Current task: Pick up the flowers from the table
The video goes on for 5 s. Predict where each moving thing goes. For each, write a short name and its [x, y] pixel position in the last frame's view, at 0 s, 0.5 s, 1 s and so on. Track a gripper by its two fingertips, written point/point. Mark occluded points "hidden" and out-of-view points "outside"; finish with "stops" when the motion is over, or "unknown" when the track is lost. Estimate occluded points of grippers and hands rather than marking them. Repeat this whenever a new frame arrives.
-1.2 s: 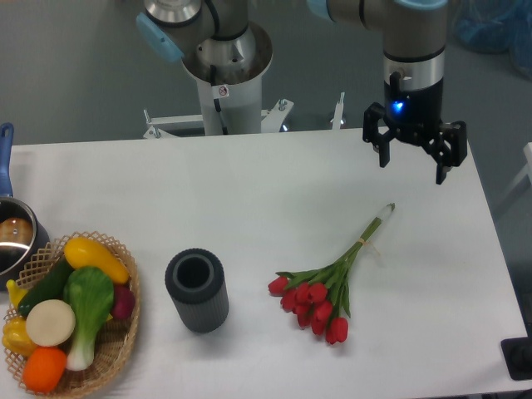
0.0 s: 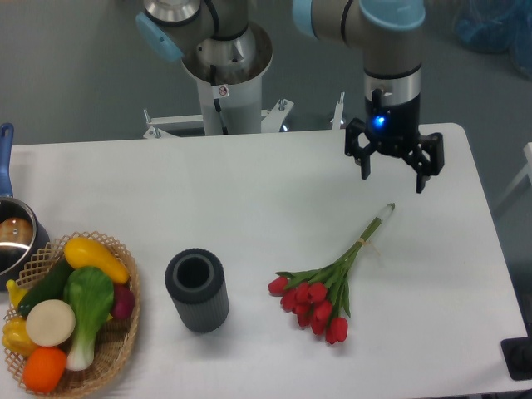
bunch of red tulips: [329, 281] [329, 281] [329, 281] [329, 281] [329, 281] [329, 281] [330, 282] [333, 284] [341, 287] [347, 299] [351, 313]
gripper: [418, 189]/[368, 177] [397, 205]/[352, 189] [393, 225]/[353, 205] [395, 248]/[356, 226] [389, 261]/[350, 238] [378, 267]/[341, 244] [368, 265]/[343, 249] [360, 263]/[349, 256] [365, 262]/[357, 258] [382, 277]/[373, 272] [378, 279]/[367, 275]

